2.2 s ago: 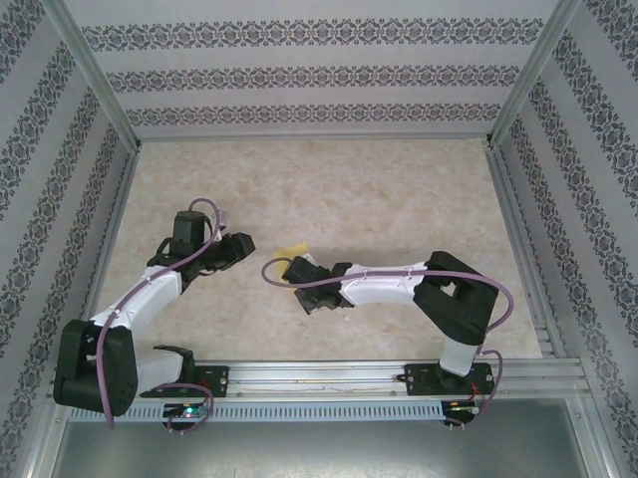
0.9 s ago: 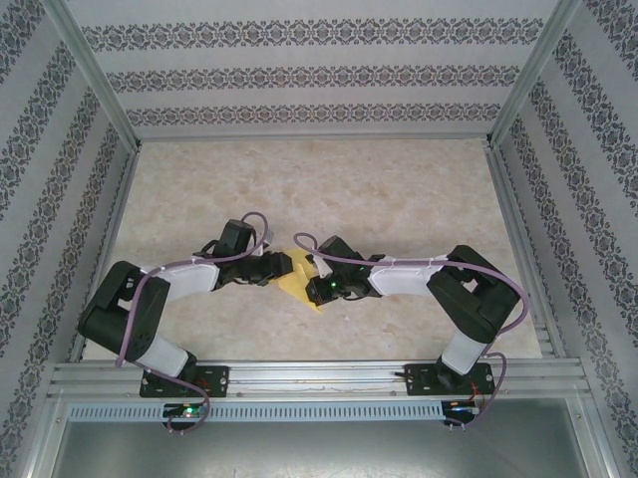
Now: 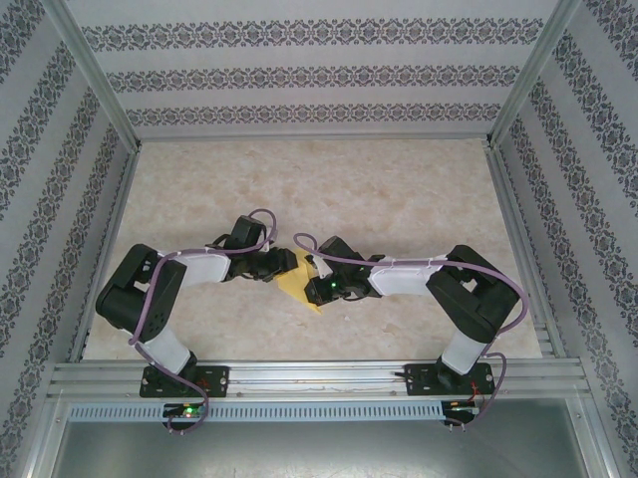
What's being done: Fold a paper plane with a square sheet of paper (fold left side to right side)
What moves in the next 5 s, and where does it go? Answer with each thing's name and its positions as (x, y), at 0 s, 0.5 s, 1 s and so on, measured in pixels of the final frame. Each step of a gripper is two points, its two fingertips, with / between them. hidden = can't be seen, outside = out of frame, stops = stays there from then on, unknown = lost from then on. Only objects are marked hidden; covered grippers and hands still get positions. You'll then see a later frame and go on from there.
robot's left gripper: (287, 271)/(297, 266) (287, 271)/(297, 266) (288, 271)/(297, 266) (288, 271)/(298, 266) (288, 271)/(297, 266) (288, 270)/(297, 266) (288, 270)/(297, 266) (288, 270)/(297, 266) (282, 265)/(293, 260) (298, 266)/(301, 265) (300, 268)/(302, 267)
robot's right gripper: (308, 296)/(310, 296) (305, 292)/(312, 290) (303, 273)/(311, 273) (304, 279)/(309, 279) (308, 278)/(308, 278) stops

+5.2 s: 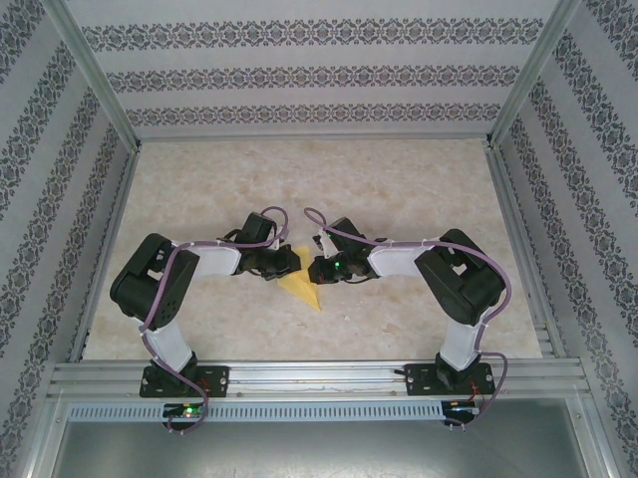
robot's right gripper: (311, 279)/(311, 279) (311, 279)/(311, 279) (309, 277)/(314, 277) (309, 273)/(310, 273) (307, 296)/(308, 296) (311, 304)/(311, 304) (312, 306)/(312, 306) (312, 309)/(312, 309) (317, 311)/(317, 311) (307, 291)/(307, 291) (311, 295)/(312, 295)

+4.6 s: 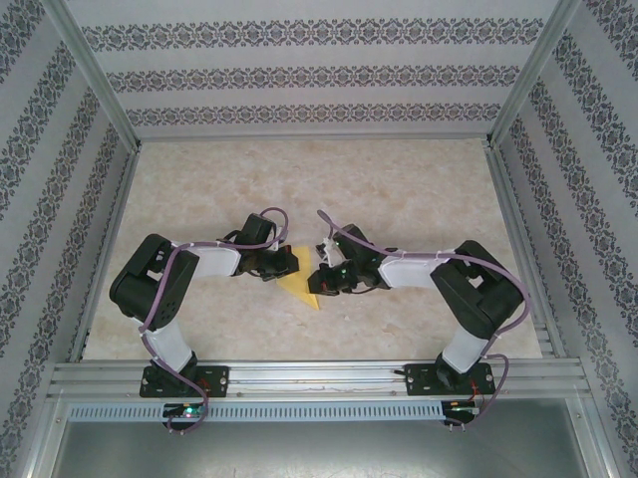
robot's left gripper: (298, 269)/(298, 269) (298, 269)/(298, 269) (296, 262)/(296, 262) (303, 272)/(303, 272) (301, 275)/(301, 275) (299, 272)/(299, 272) (292, 262)/(292, 262) (289, 251)/(289, 251) (280, 238)/(280, 238) (283, 239)/(283, 239) (299, 267)/(299, 267)

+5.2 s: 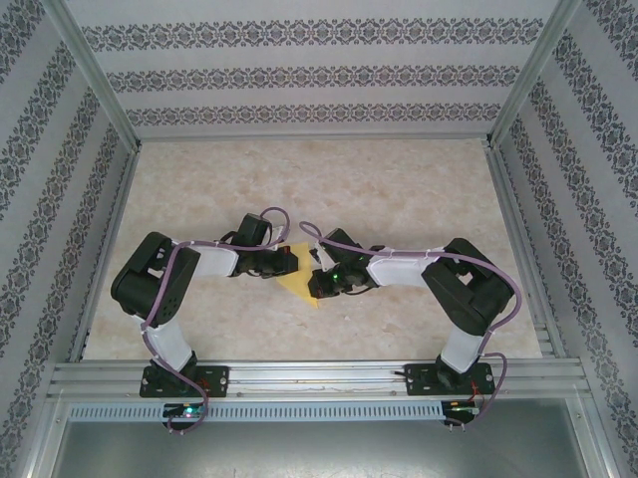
yellow folded paper: (295, 269) (295, 269) (295, 269) (295, 269) (295, 269) (295, 269) (295, 269) (295, 269) (295, 269) (295, 269) (298, 251)
robot's left gripper: (299, 268)/(299, 268) (299, 268)/(299, 268) (299, 268)/(299, 268) (299, 268)/(299, 268) (299, 268)/(299, 268) (299, 268)/(299, 268) (299, 268)/(299, 268) (298, 267)/(298, 267) (289, 240)/(297, 239) (262, 241)/(276, 241) (257, 236)/(273, 235)
robot's right gripper: (312, 293)/(312, 293) (305, 287)/(305, 287) (301, 289)/(301, 289) (302, 288)/(302, 288) (303, 292)/(303, 292) (306, 299)/(306, 299) (311, 306)/(311, 306) (326, 311)/(326, 311) (318, 284)/(328, 284) (304, 282)/(312, 281) (310, 268)/(311, 268)

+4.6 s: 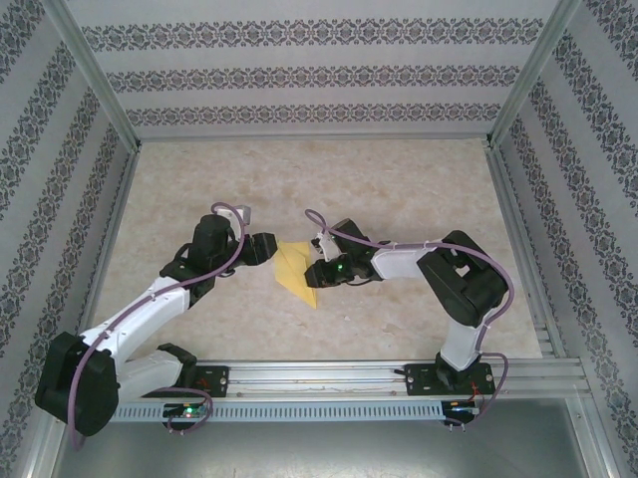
yellow folded paper: (295, 269) (299, 246) (303, 223) (297, 221) (294, 223) (296, 220) (299, 220) (301, 221) (304, 222) (316, 225) (323, 242)
robot's left gripper: (261, 241)/(275, 240) (257, 231)/(273, 230) (284, 220)/(288, 222) (296, 222)/(299, 224) (297, 221)/(300, 223) (297, 219)/(298, 219) (297, 217)/(298, 217) (302, 220)/(302, 220) (301, 219)/(303, 220) (257, 220)/(270, 222) (204, 233)/(224, 231)
robot's right gripper: (305, 282)/(310, 282) (314, 258)/(314, 258) (325, 228)/(325, 228) (313, 240)/(313, 240) (308, 242)/(308, 242) (308, 241)/(309, 239) (318, 243)/(325, 238) (306, 245)/(310, 242) (309, 241)/(310, 240) (321, 245)/(321, 245) (335, 256)/(336, 256)

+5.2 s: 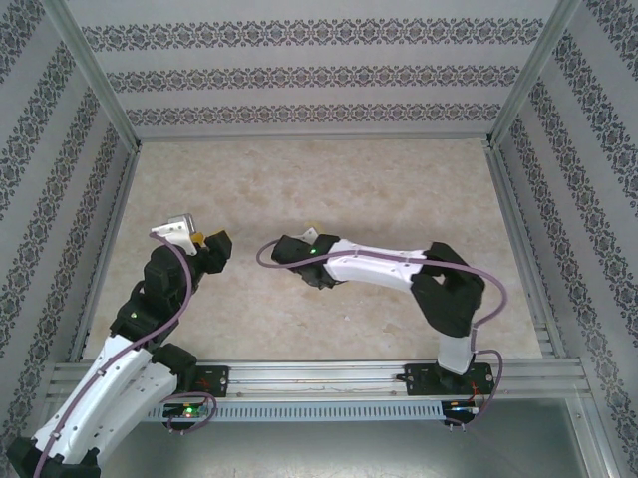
yellow folded paper: (323, 252) (329, 257) (330, 257) (331, 258) (331, 258) (330, 259) (325, 265) (323, 271) (325, 275) (329, 276) (333, 277)
robot's left gripper: (203, 235)/(224, 232) (208, 237)/(228, 234) (235, 242)/(254, 239) (273, 252)/(288, 248) (303, 255)/(315, 250) (318, 248)/(318, 248) (310, 251)/(310, 251) (312, 259)/(312, 259) (313, 261)/(313, 261) (305, 259)/(310, 259) (303, 275)/(313, 280)
robot's right gripper: (334, 262)/(335, 262) (323, 277)/(337, 266) (336, 264)/(361, 257) (362, 251)/(388, 255) (369, 248)/(390, 257) (368, 248)/(388, 256) (366, 245)/(382, 252) (339, 255)/(350, 259) (331, 253)/(335, 254) (337, 252)/(337, 252) (344, 256)/(344, 256)

